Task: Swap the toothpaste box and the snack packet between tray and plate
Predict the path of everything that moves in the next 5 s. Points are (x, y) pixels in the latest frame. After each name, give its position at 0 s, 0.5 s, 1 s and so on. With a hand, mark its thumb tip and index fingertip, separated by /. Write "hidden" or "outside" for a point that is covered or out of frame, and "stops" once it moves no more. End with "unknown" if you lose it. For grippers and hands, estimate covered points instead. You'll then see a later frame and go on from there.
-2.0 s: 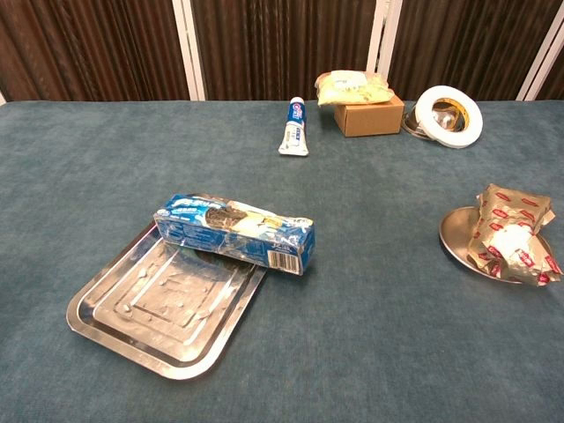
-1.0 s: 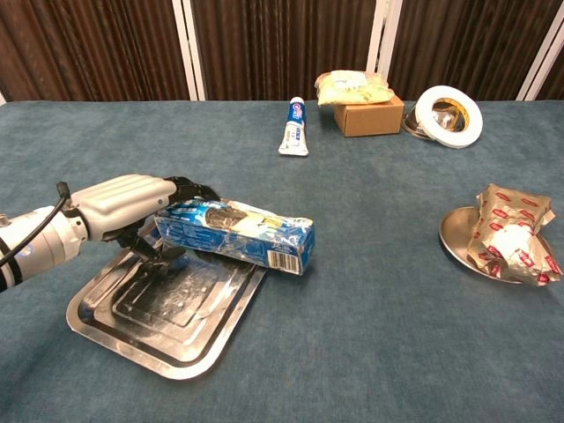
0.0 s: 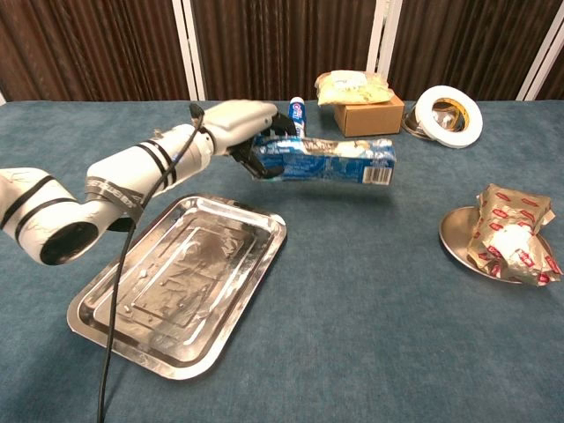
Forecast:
blue cookie box: (323, 160) (323, 186) (323, 189) (323, 189) (323, 189) (323, 189) (323, 189) (323, 189) (323, 189) (323, 189) (349, 175)
gold snack packet: (512, 235) (512, 235) (512, 235) (514, 234) (518, 232) (515, 254) (426, 349) stops
left robot hand: (282, 170)/(295, 134) (266, 181)/(294, 124) (141, 185)/(170, 106) (70, 184)/(101, 102) (65, 185)/(96, 105) (37, 190)/(70, 100) (18, 208)/(54, 119) (14, 205)/(47, 116) (0, 216)/(21, 126) (0, 219)/(3, 128) (0, 221)/(6, 130)
right robot hand: outside outside (562, 242)/(499, 174) (546, 250)/(472, 191) (544, 241)/(509, 203) (555, 260)/(493, 212) (457, 356)/(364, 256) (474, 207)/(412, 111) (319, 209)/(304, 137) (330, 215)/(319, 152) (356, 202)/(350, 152)

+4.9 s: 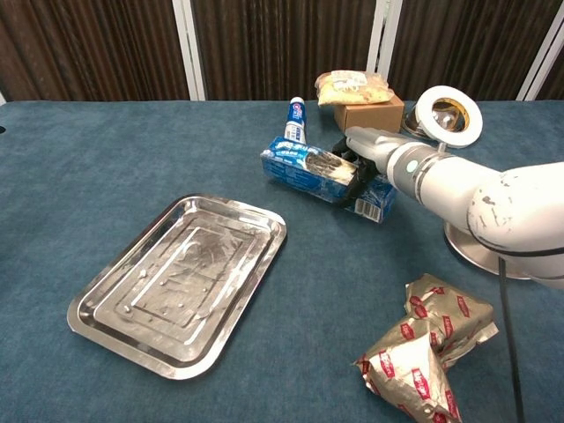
blue cookie box: (329, 178) (429, 161) (489, 206) (495, 214) stops
gold snack packet: (426, 349) (426, 349) (426, 349) (426, 349) (426, 349) (426, 349) (426, 349) (423, 353) (406, 349) (315, 268) (223, 249)
left robot hand: (0, 220)/(5, 130) (0, 222)/(11, 130) (37, 244)/(81, 157) (72, 253)/(126, 161) (210, 287)/(272, 177) (444, 354)/(478, 226) (465, 389)/(509, 272) (432, 391)/(472, 287) (414, 373)/(444, 296) (323, 280)/(351, 222) (227, 255)/(260, 187)
right robot hand: (336, 204)/(331, 156) (436, 193)/(426, 135) (510, 241)/(497, 184) (556, 226)/(533, 145) outside outside outside outside outside outside outside

